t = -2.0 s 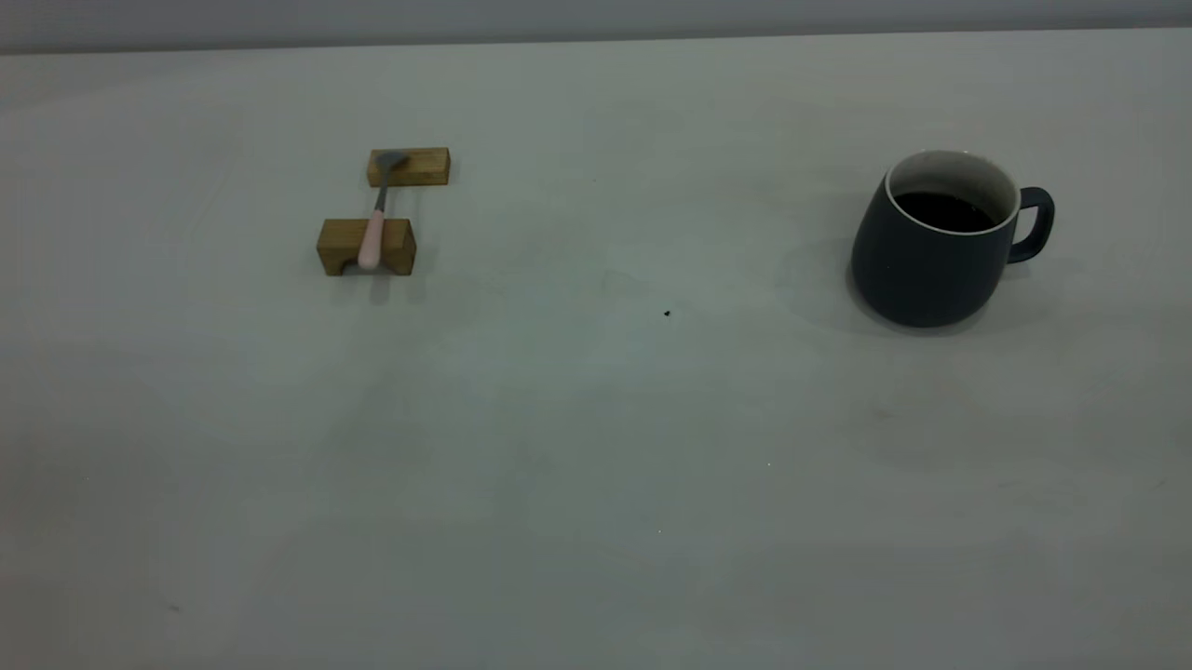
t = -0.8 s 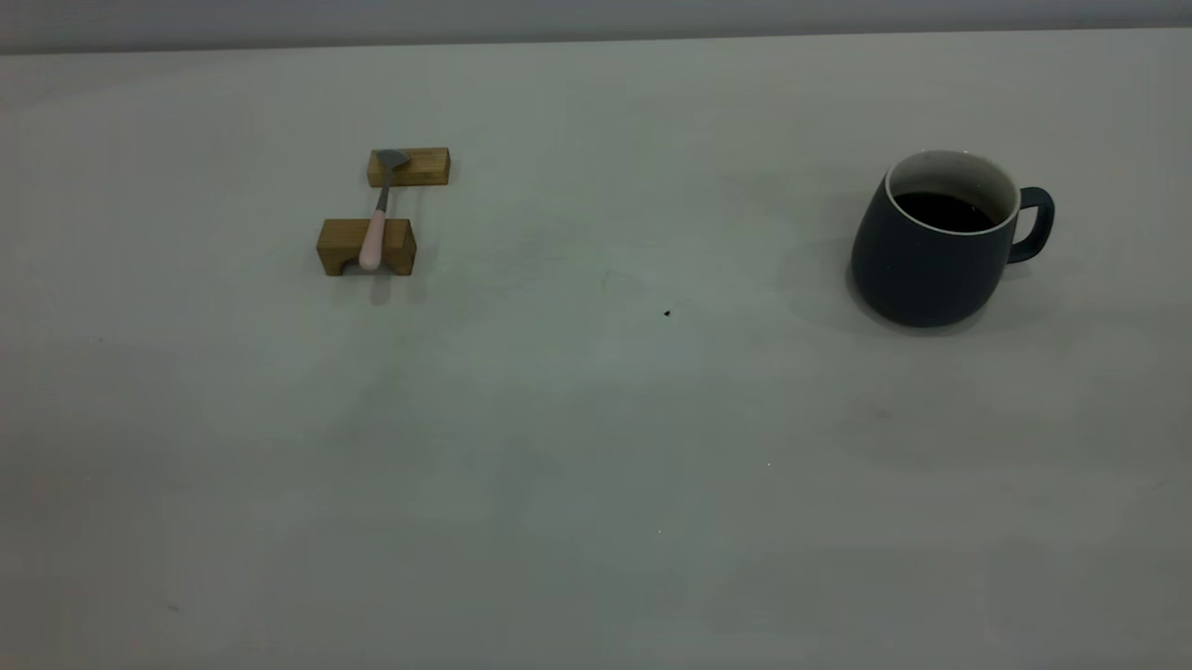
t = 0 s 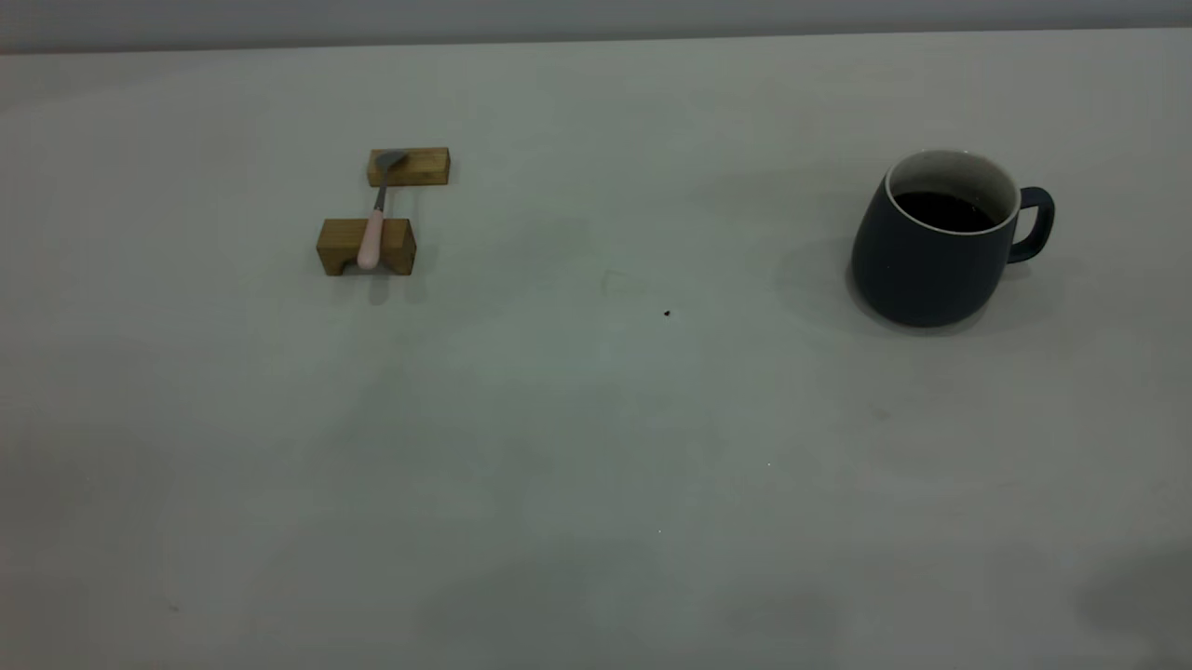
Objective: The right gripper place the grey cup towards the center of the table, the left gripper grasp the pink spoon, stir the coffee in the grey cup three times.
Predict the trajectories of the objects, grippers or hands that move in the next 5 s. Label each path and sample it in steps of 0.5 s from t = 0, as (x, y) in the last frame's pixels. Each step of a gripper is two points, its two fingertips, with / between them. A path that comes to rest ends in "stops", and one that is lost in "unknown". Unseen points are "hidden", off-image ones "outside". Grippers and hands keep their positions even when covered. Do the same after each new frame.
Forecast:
dark grey cup of coffee: (944, 238) (944, 238) (944, 237) (942, 236) (897, 236) (851, 236) (776, 240) (697, 246) (685, 247) stops
robot's right gripper: outside outside (1098, 226)/(1112, 155) (1059, 245)/(1045, 178) (1027, 249)/(1015, 192) (954, 247)/(951, 227) (836, 251)/(835, 231) (755, 252)/(757, 226) (753, 203)/(783, 137) outside outside

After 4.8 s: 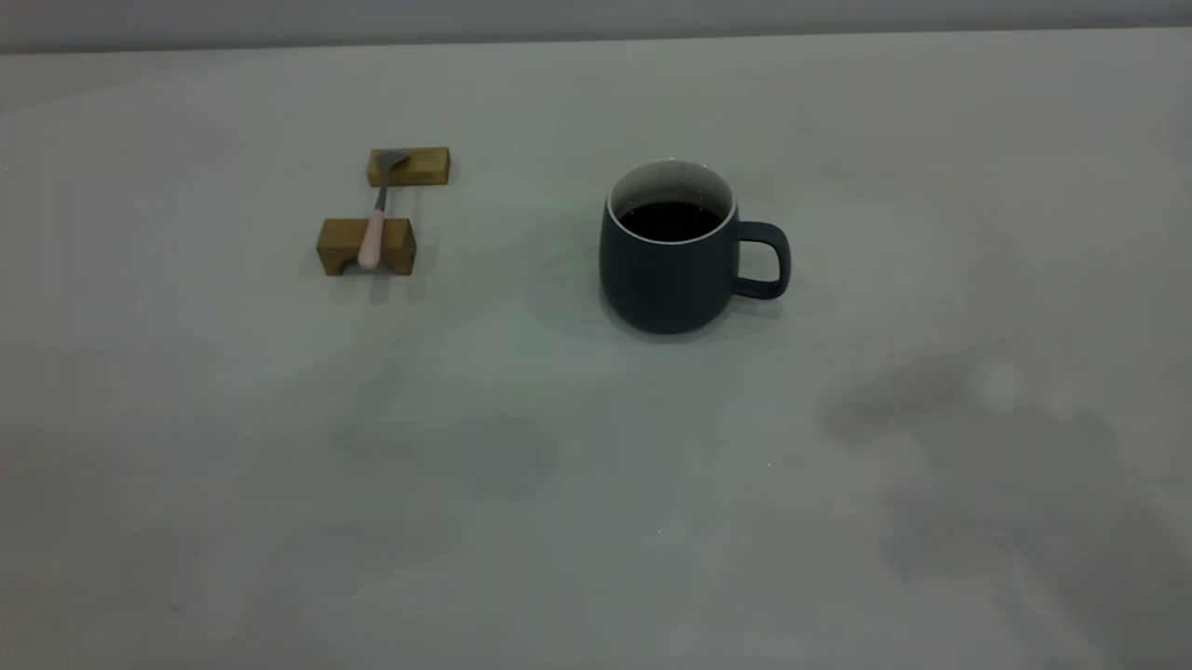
robot's left gripper: outside outside outside outside outside outside outside outside (227, 170)/(330, 164) (298, 255)/(387, 249) (351, 272)/(417, 266)

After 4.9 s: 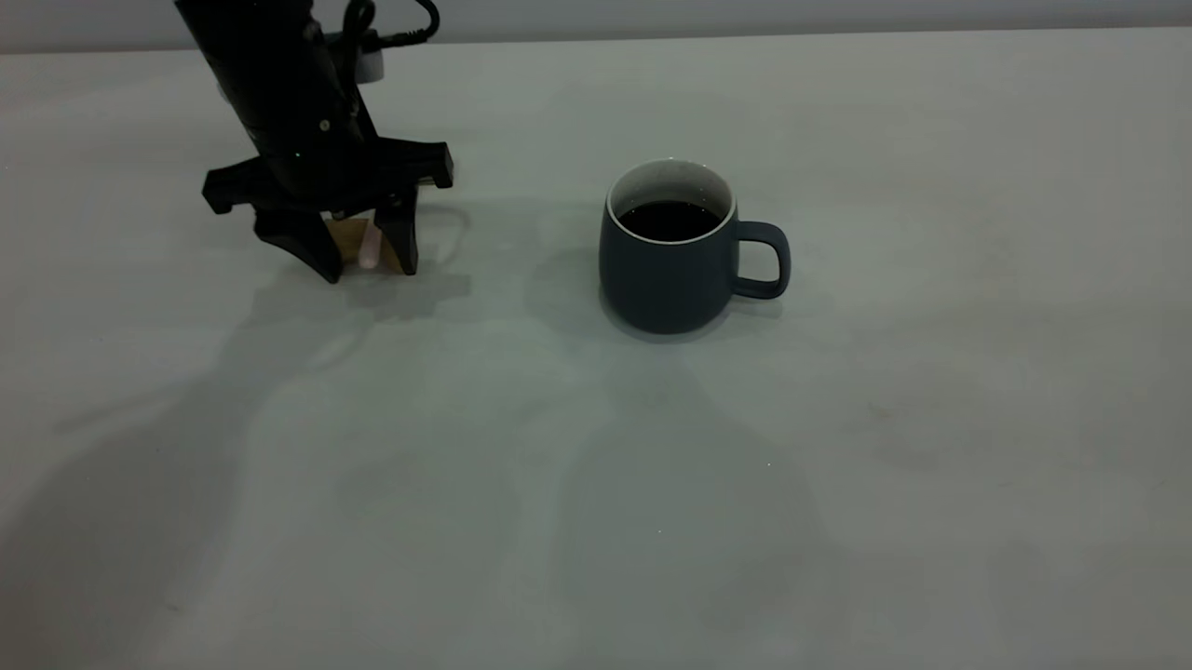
pink-handled spoon: (380, 210) (459, 121) (538, 31) (609, 71) (677, 152) (728, 142) (683, 160) (713, 157) (711, 165) (698, 175) (695, 169)
robot's left gripper: (343, 271)/(419, 264) (383, 226)/(405, 223) (584, 3)/outside outside (748, 119)/(752, 107) (781, 97)/(785, 82) (738, 129)/(742, 117) (777, 107)/(781, 94) (727, 123)/(730, 112) (788, 109)/(790, 99) (728, 130)/(731, 119)

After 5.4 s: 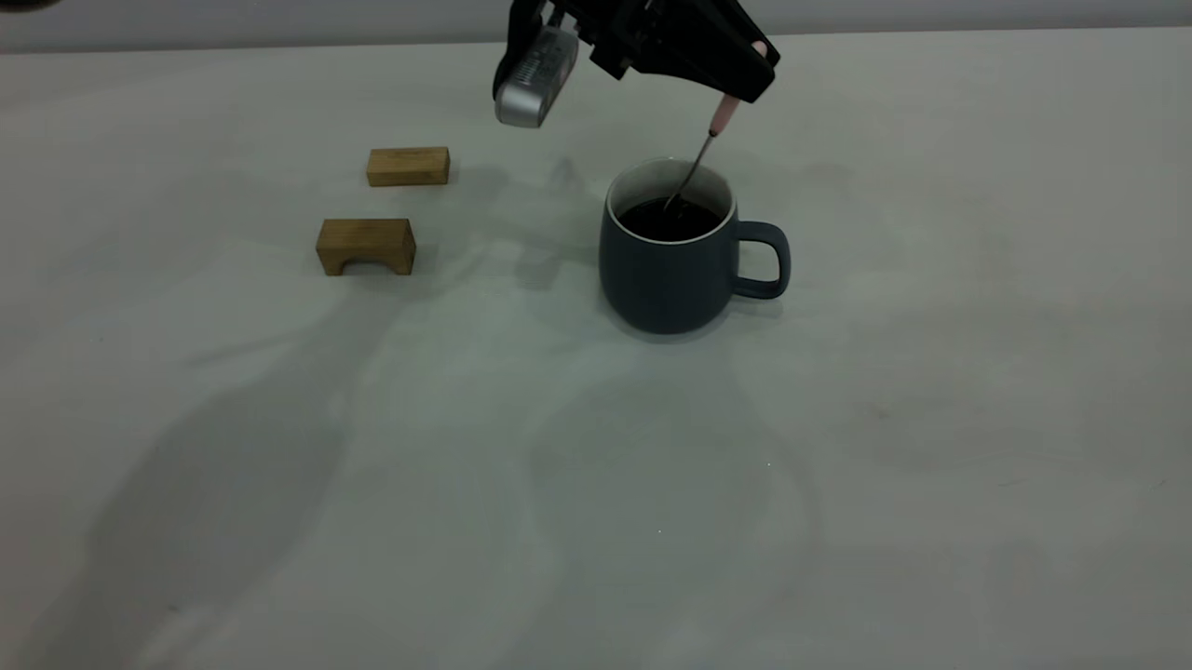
pink-handled spoon: (710, 138) (698, 198) (700, 212) stops
robot's left gripper: (768, 102)/(772, 89) (759, 185)/(766, 171) (742, 153)/(764, 116) outside outside outside outside outside outside outside outside

